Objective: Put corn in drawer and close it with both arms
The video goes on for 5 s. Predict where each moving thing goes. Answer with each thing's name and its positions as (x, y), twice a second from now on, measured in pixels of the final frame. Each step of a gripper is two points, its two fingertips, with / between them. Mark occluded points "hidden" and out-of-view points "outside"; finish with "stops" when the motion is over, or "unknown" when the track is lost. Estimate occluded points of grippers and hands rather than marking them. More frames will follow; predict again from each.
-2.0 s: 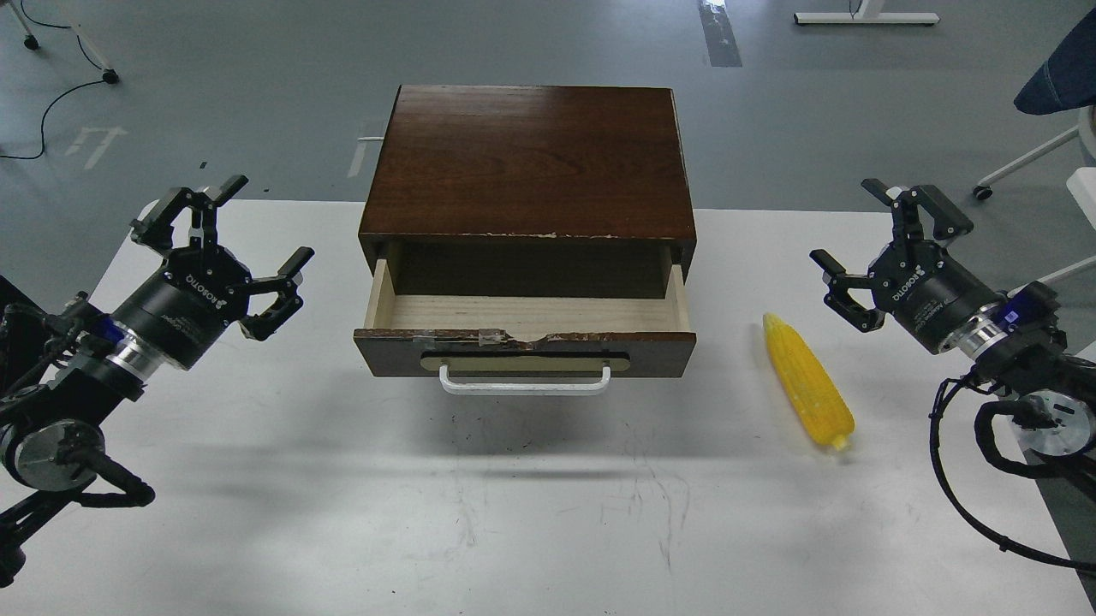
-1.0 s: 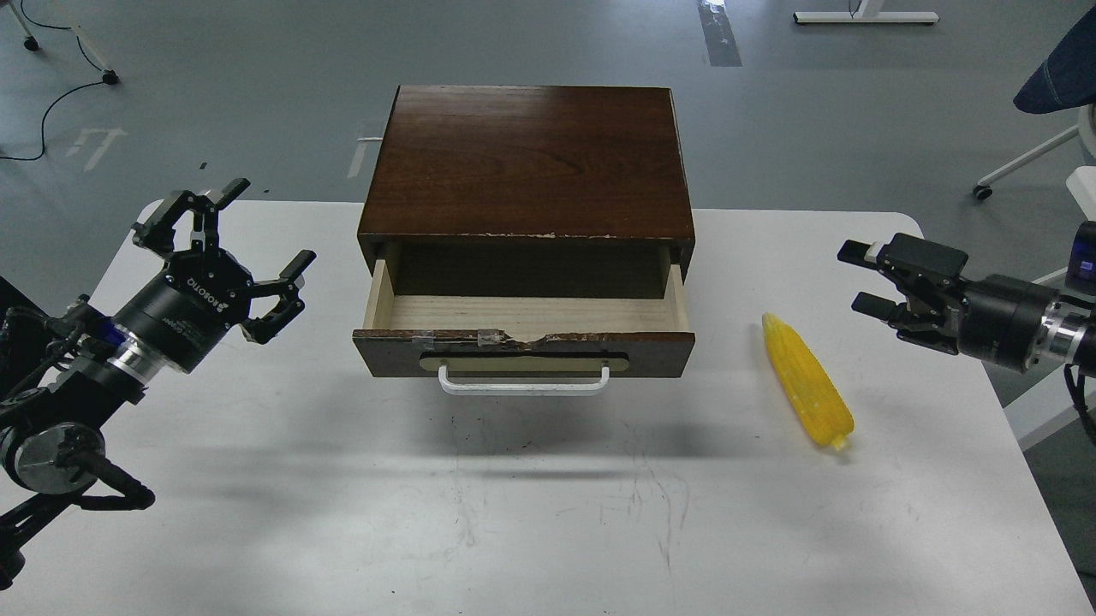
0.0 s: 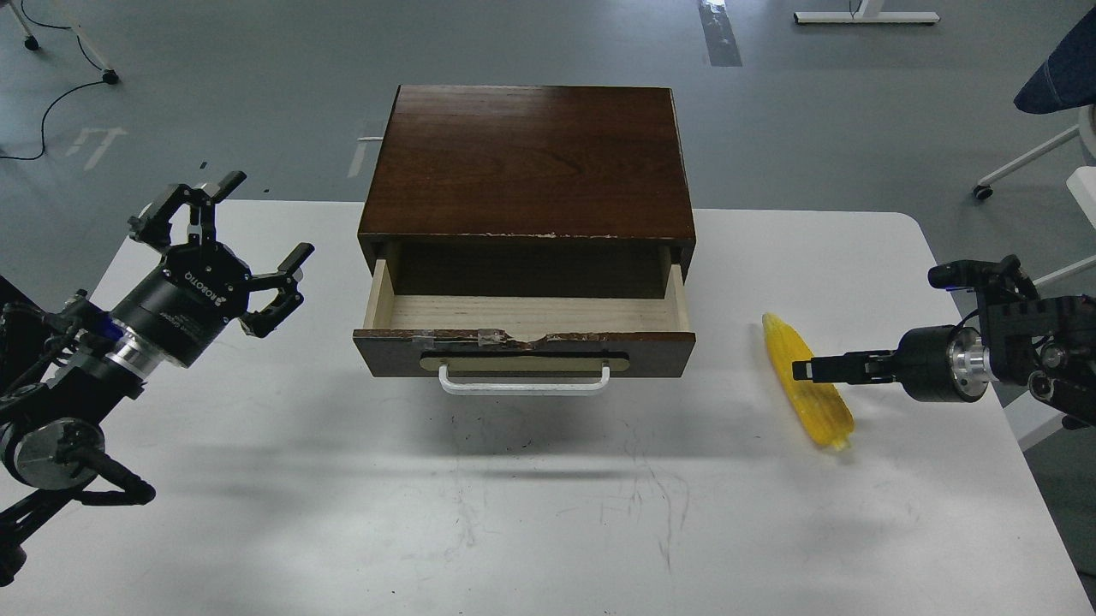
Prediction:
yellow corn cob: (808, 382) (808, 382) (805, 370) (777, 246) (686, 118) (534, 231) (510, 266) (516, 290) (528, 296) stops
robot's left gripper: (235, 167)/(301, 232) (235, 167)/(301, 232) (233, 167)/(300, 232) (232, 166)/(298, 232) (230, 165)/(297, 231) (224, 159)/(292, 225) (212, 151)/(282, 217) (210, 149)/(280, 216) (188, 129)/(261, 197) (86, 80)/(170, 147) (242, 87)/(289, 161)
robot's right gripper: (795, 372)/(844, 371) (785, 389)/(821, 386) (798, 391)/(805, 390) (791, 233)/(799, 231) (623, 129)/(632, 123) (540, 266)/(545, 252) (532, 298)/(542, 248) (512, 310)/(530, 239) (523, 85)/(581, 64) (770, 83)/(777, 137) (855, 172)/(829, 234)

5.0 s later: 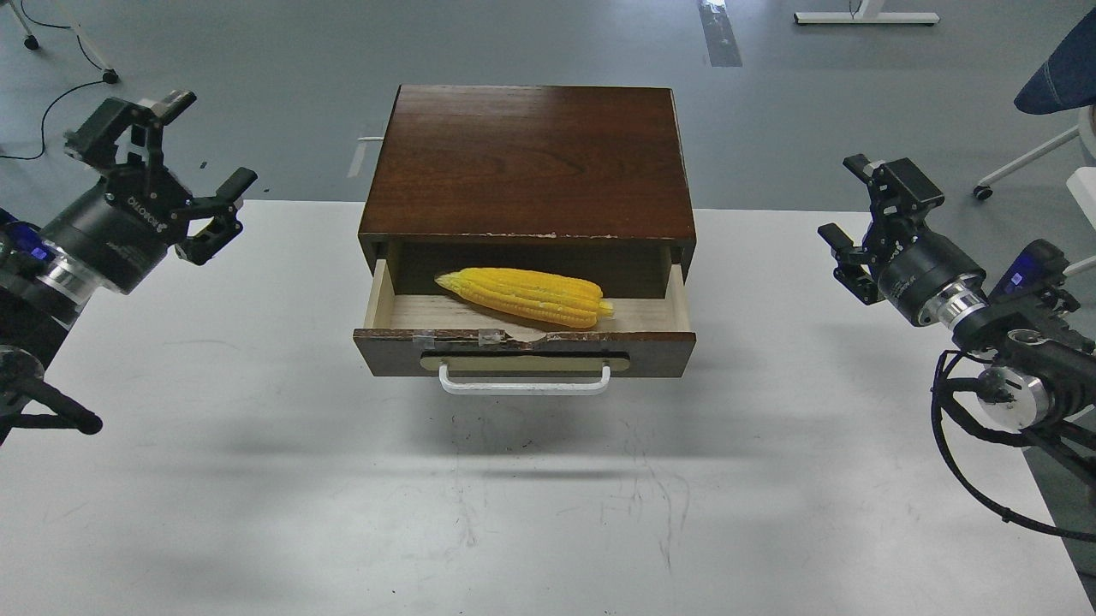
yellow corn cob: (528, 296) (528, 296) (528, 296) (528, 296) (527, 296) (526, 295) (526, 293) (526, 293) (525, 288) (524, 282) (524, 268)
wooden drawer with white handle: (524, 320) (524, 320) (524, 320) (524, 320) (524, 320) (523, 318) (522, 317) (522, 317) (522, 312) (521, 306) (522, 293)
robot's left gripper: (219, 84)/(271, 159) (496, 268)/(480, 269) (561, 429)/(561, 429) (534, 421)/(534, 421) (521, 404)/(521, 404) (515, 394)/(515, 394) (513, 394)/(513, 394) (513, 392)/(513, 392) (513, 384)/(513, 384) (504, 373)/(504, 373) (498, 355)/(498, 355)
robot's right gripper: (856, 168)/(829, 230) (857, 195)/(834, 256) (866, 207)/(844, 267) (868, 213)/(846, 273) (867, 219)/(845, 278) (867, 230)/(846, 290) (866, 233)/(846, 292) stops

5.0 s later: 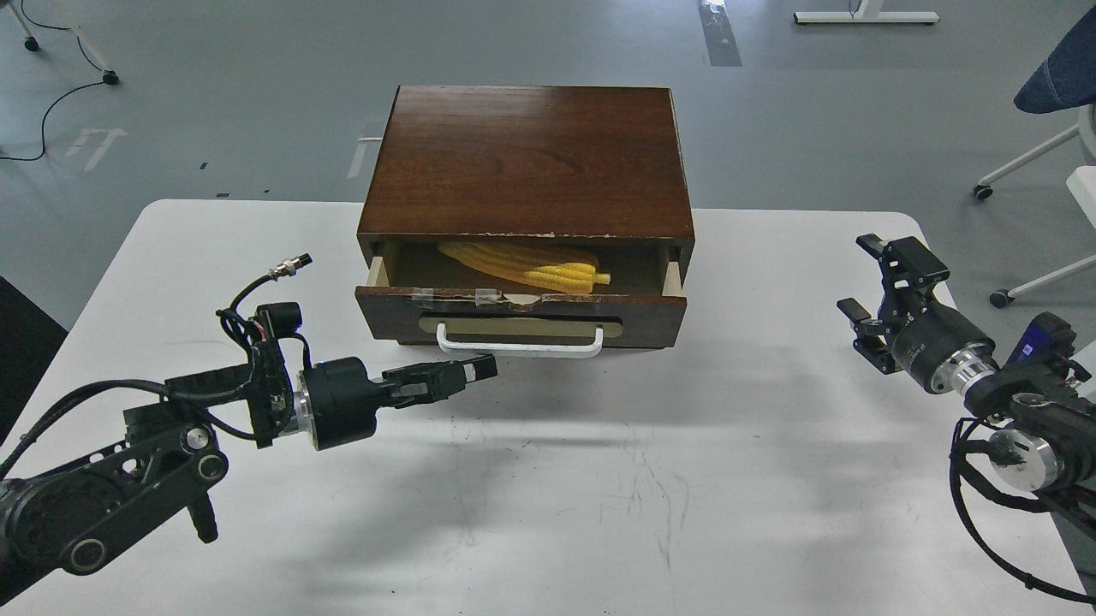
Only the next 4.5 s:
yellow corn cob: (524, 267) (526, 255) (527, 242) hidden hidden hidden hidden hidden hidden hidden
wooden drawer with white handle: (522, 293) (522, 282) (524, 271) (524, 262) stops
robot's left gripper: (497, 354)/(497, 354) (489, 337)/(489, 337) (491, 324)/(491, 324) (489, 311)/(489, 311) (490, 299)/(490, 299) (485, 294)/(485, 294) (484, 295)/(484, 295) (489, 311)/(457, 319) (428, 257)/(428, 302) (305, 225)/(343, 292)
robot's right gripper: (867, 241)/(847, 300) (867, 242)/(847, 301) (867, 245)/(847, 303) (868, 250)/(848, 308) (868, 251)/(848, 309) (868, 250)/(848, 309) (868, 250)/(848, 309) (867, 250)/(847, 309) (867, 252)/(847, 310) (852, 223)/(823, 282)

